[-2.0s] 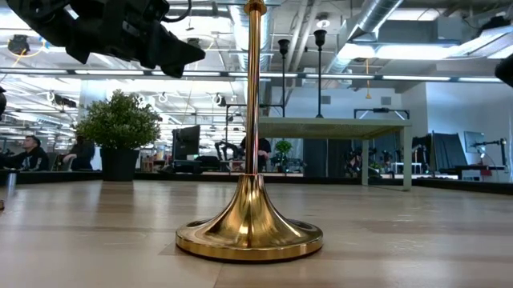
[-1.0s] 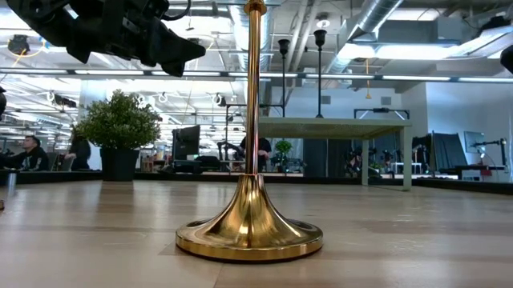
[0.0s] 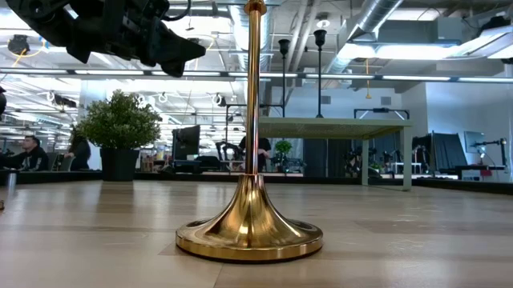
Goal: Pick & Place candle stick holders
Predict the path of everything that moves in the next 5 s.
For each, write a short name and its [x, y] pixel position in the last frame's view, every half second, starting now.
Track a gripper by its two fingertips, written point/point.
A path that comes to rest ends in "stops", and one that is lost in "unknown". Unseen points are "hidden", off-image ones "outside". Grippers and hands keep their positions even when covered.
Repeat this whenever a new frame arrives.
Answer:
black candlestick holder: hidden hidden [460, 53] [387, 49] [365, 64] [348, 75] [344, 80] stops
robot's right gripper: outside outside outside [373, 6]/[373, 6] [353, 54]/[353, 54] [340, 61]/[340, 61] [337, 74]/[337, 74] [338, 79]/[338, 79] [337, 77]/[337, 78] [337, 74]/[339, 78] [360, 56]/[362, 62]

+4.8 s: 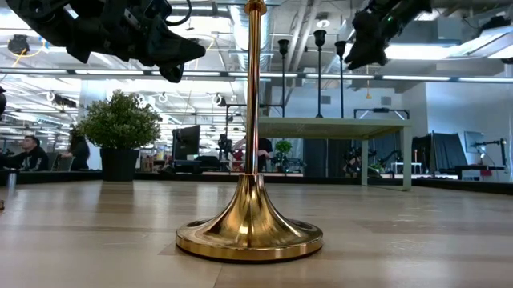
robot's right gripper: [345, 62]/[348, 69] [388, 33]/[389, 38] [390, 35]/[391, 39] [373, 67]/[375, 69] [375, 62]/[377, 63] [342, 70]/[343, 71] [346, 91]/[346, 91] [344, 84]/[354, 85] [341, 87]/[354, 88] [339, 88]/[345, 89] [341, 89]/[342, 89]

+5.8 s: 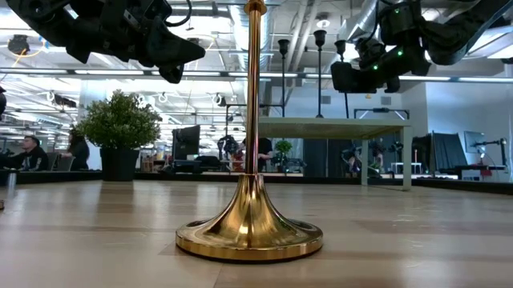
robot's left gripper: [202, 54]/[202, 54] [202, 54]/[202, 54] [202, 54]/[202, 54] [202, 54]/[202, 54] [202, 54]/[202, 54] [202, 54]/[202, 54] [163, 21]/[163, 21] [189, 17]/[189, 17] [92, 40]/[91, 40] [15, 96]/[15, 96] outside
robot's right gripper: [338, 90]/[342, 91] [338, 85]/[350, 86] [352, 74]/[362, 77] [385, 34]/[378, 46] [382, 32]/[371, 43] [357, 41]/[346, 54] outside/[352, 9] outside outside outside outside

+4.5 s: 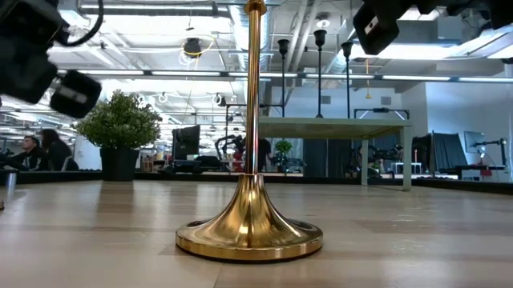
short gold candlestick holder: [2, 206] [2, 206] [2, 206] [2, 206] [2, 206] [2, 206] [2, 206] [2, 206] [2, 206] [27, 162] [68, 90]
robot's left gripper: [15, 96]/[15, 96] outside outside outside outside outside outside outside outside outside [71, 115]/[68, 114]
robot's right gripper: outside outside outside outside outside outside/[314, 12] stops

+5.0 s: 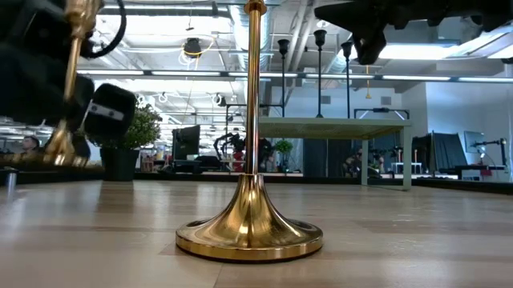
short gold candlestick holder: [68, 90] [163, 57] [245, 46] [269, 61] [273, 76] [270, 79] [267, 82] stops
robot's left gripper: [71, 115]/[68, 114] [182, 61]/[181, 60] [250, 48]/[251, 47] [284, 78]/[284, 77] [277, 90]/[278, 90] [273, 96]/[273, 96] [273, 97]/[273, 97] [269, 104]/[270, 104] [269, 103]/[271, 102] [269, 101]/[273, 99] [265, 91]/[272, 89]
robot's right gripper: outside/[317, 11] [353, 5]/[348, 14] [396, 31]/[395, 31] [413, 32]/[413, 32] stops

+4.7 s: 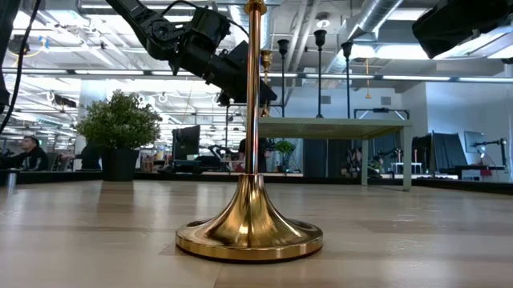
robot's left gripper: [268, 101]/[274, 98] [258, 82]/[265, 78] [235, 70]/[235, 65] [197, 60]/[197, 60] [125, 40]/[125, 40] [112, 43]/[112, 43] [114, 39]/[114, 39] [115, 37]/[114, 36] [116, 36]/[114, 35] stops
robot's right gripper: [417, 33]/[417, 33] [417, 32]/[417, 32] [417, 32]/[417, 32] [411, 39]/[411, 39] [390, 75]/[390, 75] [386, 91]/[386, 91] [382, 111]/[382, 111] [361, 100]/[361, 100] [356, 93]/[356, 93] [346, 91]/[343, 98] [350, 82]/[331, 110]

